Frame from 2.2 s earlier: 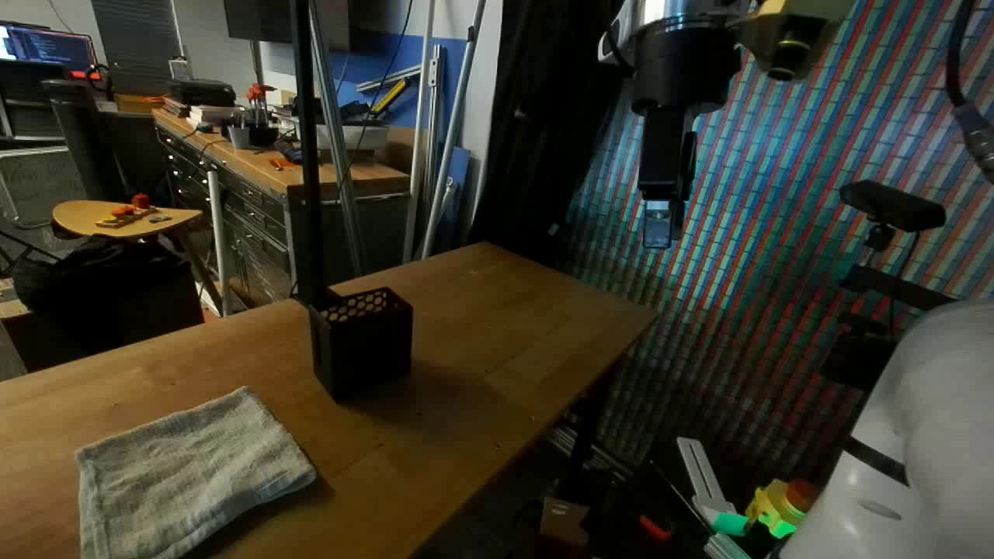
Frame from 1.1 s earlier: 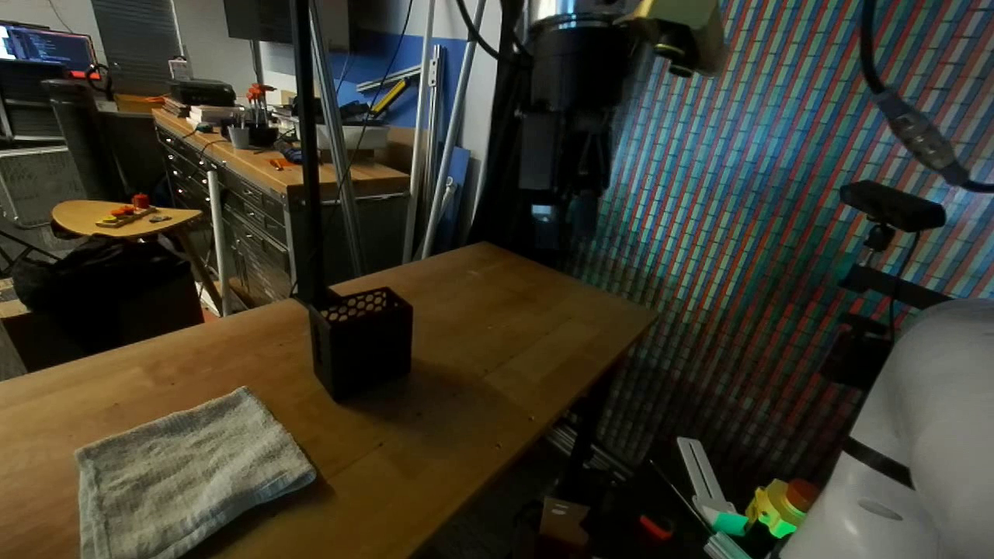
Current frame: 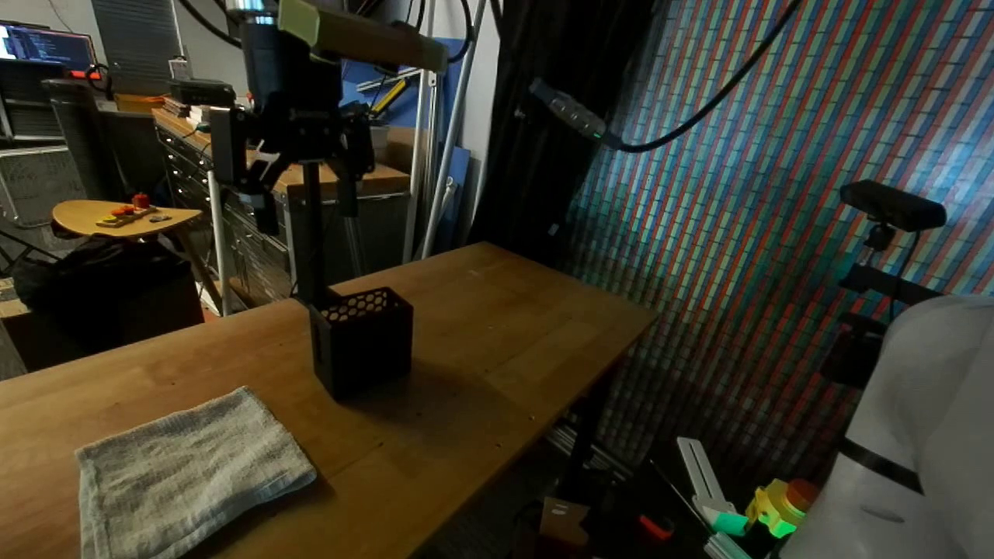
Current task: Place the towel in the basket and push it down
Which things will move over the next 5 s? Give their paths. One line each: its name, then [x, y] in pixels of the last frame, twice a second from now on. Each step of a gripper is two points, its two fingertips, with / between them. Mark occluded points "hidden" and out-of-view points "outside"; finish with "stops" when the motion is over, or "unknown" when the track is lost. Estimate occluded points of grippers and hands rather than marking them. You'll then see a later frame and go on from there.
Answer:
light grey towel: [186, 472] [186, 472] [186, 472] [186, 472] [186, 472] [186, 473] [183, 480] [181, 486] [194, 453] [211, 411] [276, 339]
gripper: [350, 214]/[278, 231] [305, 240]/[235, 265] [251, 289]/[176, 323] [216, 348]/[141, 389] [217, 385]/[148, 430] [224, 420]/[162, 468] [211, 443]/[162, 484] [177, 473]/[162, 486] [153, 467]/[153, 467] [178, 401]/[178, 401] [258, 318]/[258, 318]

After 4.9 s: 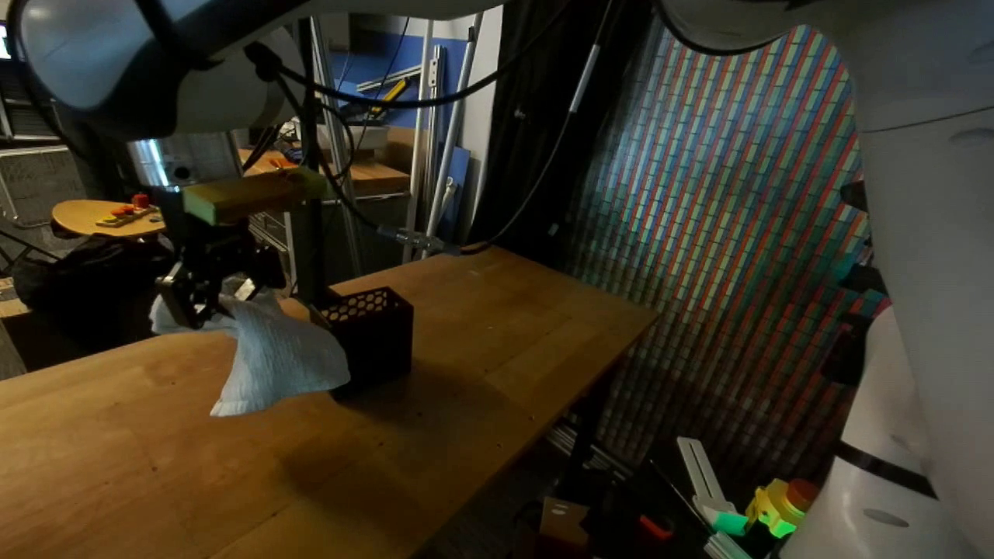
light grey towel: [264, 349] [333, 298] [367, 287] [370, 304] [364, 323] [352, 325] [348, 325] [358, 326] stops
gripper: [246, 328]/[246, 328] [330, 271]/[330, 271] [369, 262]/[369, 262] [367, 289]/[367, 289] [354, 322]/[354, 322] [333, 339]/[333, 339] [318, 348]/[318, 348] [345, 337]/[341, 337] [370, 281]/[338, 287] [363, 267]/[334, 275] [367, 261]/[366, 262]

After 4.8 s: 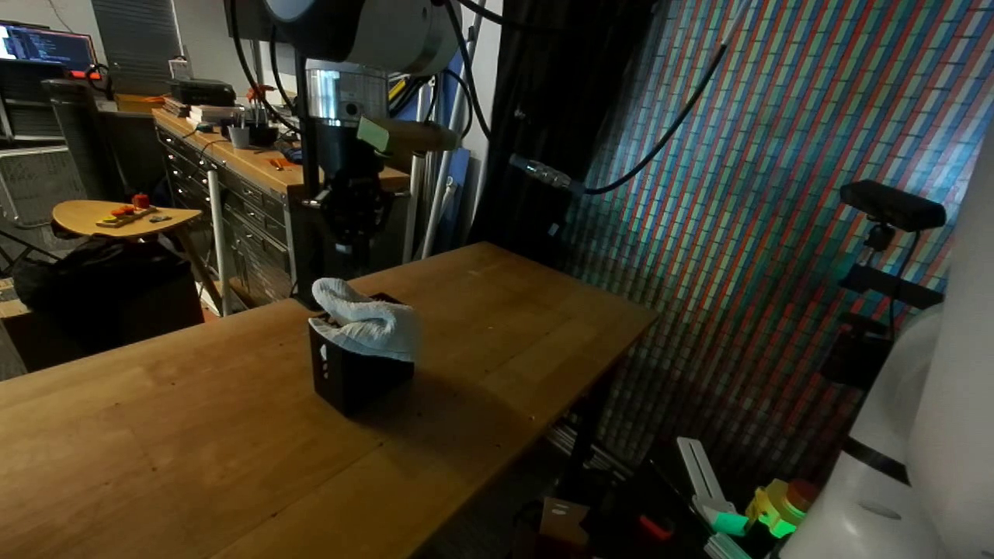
light grey towel: [365, 326] [365, 326] [365, 326] [365, 327] [368, 333] [359, 354] [356, 365] stops
black perforated basket: [360, 356] [360, 356] [360, 356] [360, 356] [359, 360] [352, 379] [351, 392] stops
gripper: [365, 265]/[354, 269] [369, 262]/[369, 262] [360, 286]/[360, 286] [359, 308]/[359, 308] [359, 332]/[359, 332] [350, 379]/[350, 379] [347, 409]/[346, 410] [352, 356]/[351, 357] [360, 295]/[360, 295] [395, 312]/[394, 312] [402, 321]/[402, 321]

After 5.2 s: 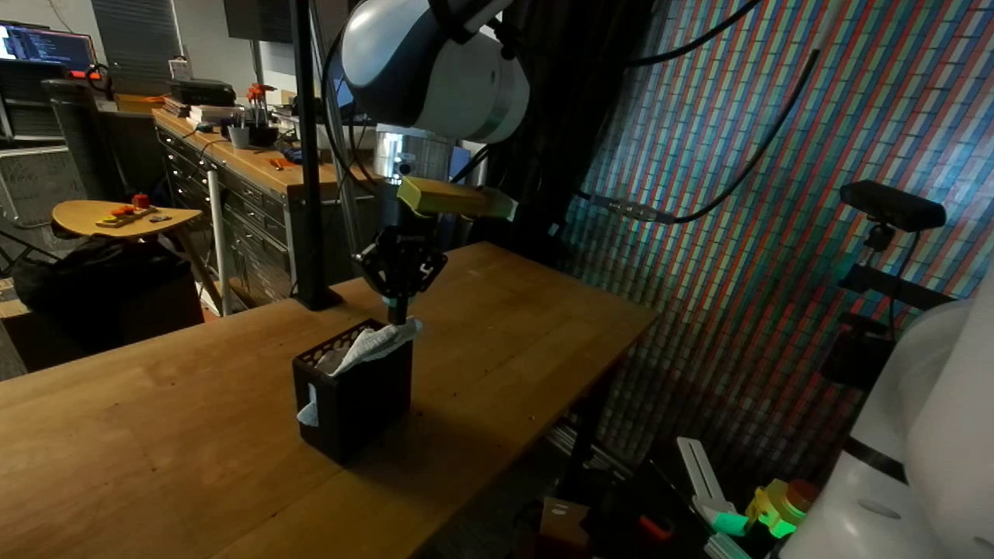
light grey towel: [356, 363] [356, 363] [357, 363] [357, 363] [356, 364] [354, 365] [351, 366] [346, 367] [343, 373] [342, 385] [328, 404]
black perforated basket: [353, 390] [353, 390] [353, 390] [353, 390] [353, 390] [353, 390] [353, 390] [353, 390] [353, 390] [352, 392] [335, 406]
gripper: [399, 323]/[398, 323] [411, 317]/[380, 322] [416, 315]/[383, 321] [425, 327]/[393, 335] [418, 334]/[400, 339] [408, 337]/[404, 338] [371, 319]/[367, 320] [342, 328]/[338, 329] [349, 342]/[346, 344] [356, 374]/[353, 376] [330, 415]/[326, 417]

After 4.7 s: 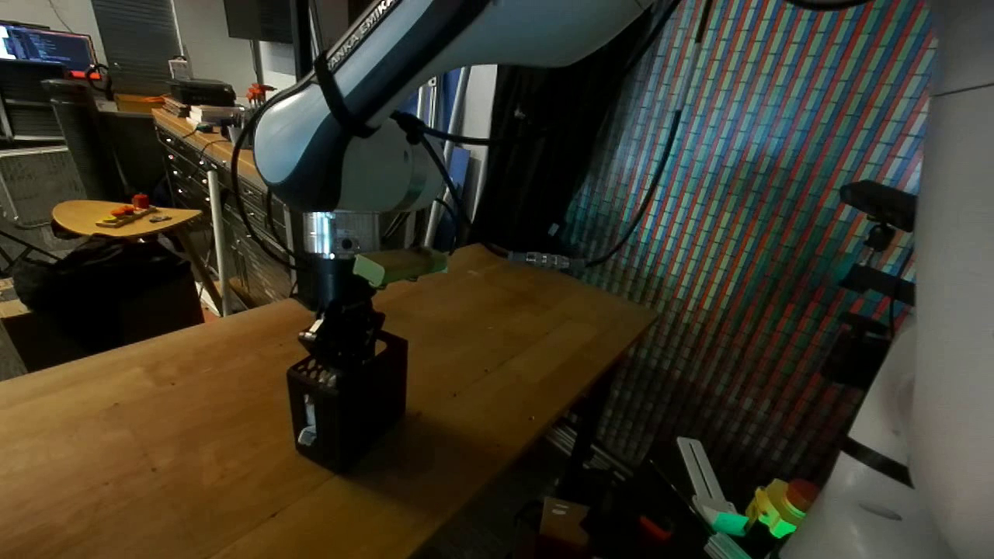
light grey towel: [339, 394] [322, 409] [311, 417] [315, 410] stops
black perforated basket: [346, 398] [329, 410] [318, 418] stops
gripper: [352, 388]/[348, 390] [320, 424]/[317, 426] [313, 430]/[309, 432] [340, 377]/[320, 386] [363, 318]/[328, 332] [336, 317]/[329, 321] [332, 319]/[331, 319] [329, 321]/[328, 322] [343, 330]/[343, 331] [337, 339]/[337, 339] [328, 349]/[328, 350]

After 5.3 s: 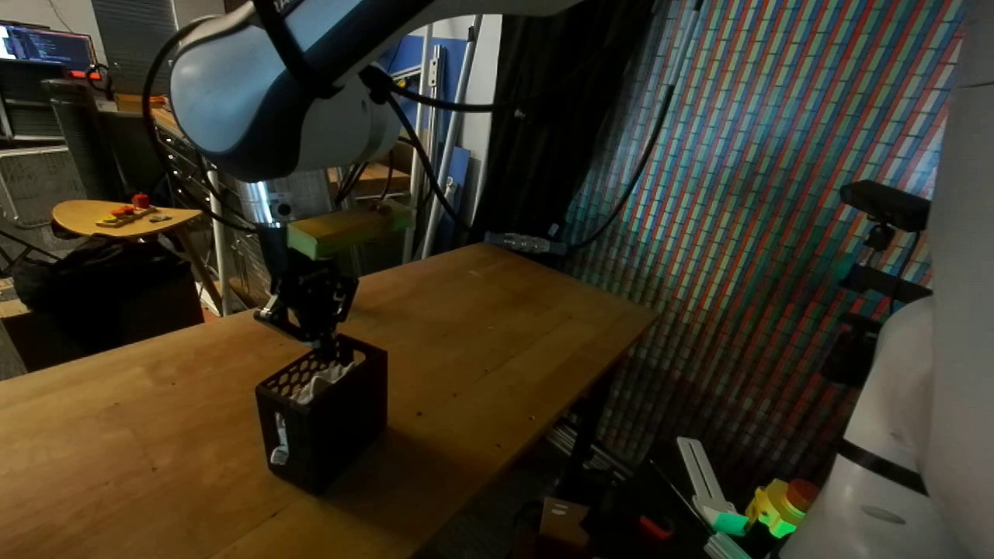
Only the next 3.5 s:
light grey towel: [317, 407] [313, 419] [310, 435] [318, 439] stops
black perforated basket: [321, 411] [318, 418] [317, 428] [326, 433] stops
gripper: [328, 359]/[327, 360] [327, 412]/[326, 412] [311, 444]/[311, 445] [316, 451]/[315, 451] [333, 396]/[333, 396] [349, 311]/[348, 311] [373, 296]/[351, 301] [374, 299]/[350, 305]

